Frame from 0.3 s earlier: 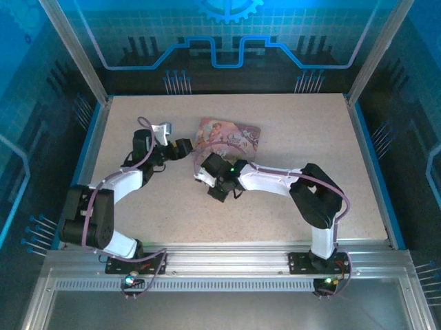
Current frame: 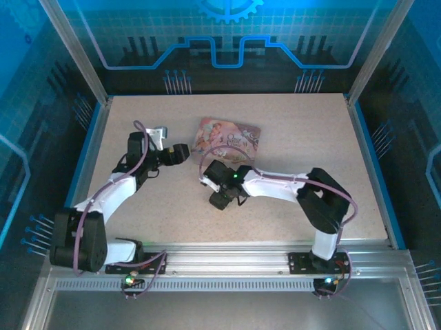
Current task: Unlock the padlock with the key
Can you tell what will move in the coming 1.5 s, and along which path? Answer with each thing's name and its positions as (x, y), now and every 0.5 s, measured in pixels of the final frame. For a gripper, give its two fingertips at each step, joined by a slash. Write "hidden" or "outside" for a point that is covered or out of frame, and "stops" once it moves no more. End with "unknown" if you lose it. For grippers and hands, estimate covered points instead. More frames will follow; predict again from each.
robot's left gripper: (171, 151)/(188, 149) (147, 165)/(169, 162) (146, 159)/(168, 159) (146, 154)/(169, 154)
robot's right gripper: (217, 201)/(226, 189) (263, 163)/(287, 155) (298, 158)/(323, 159) (288, 158)/(311, 156)

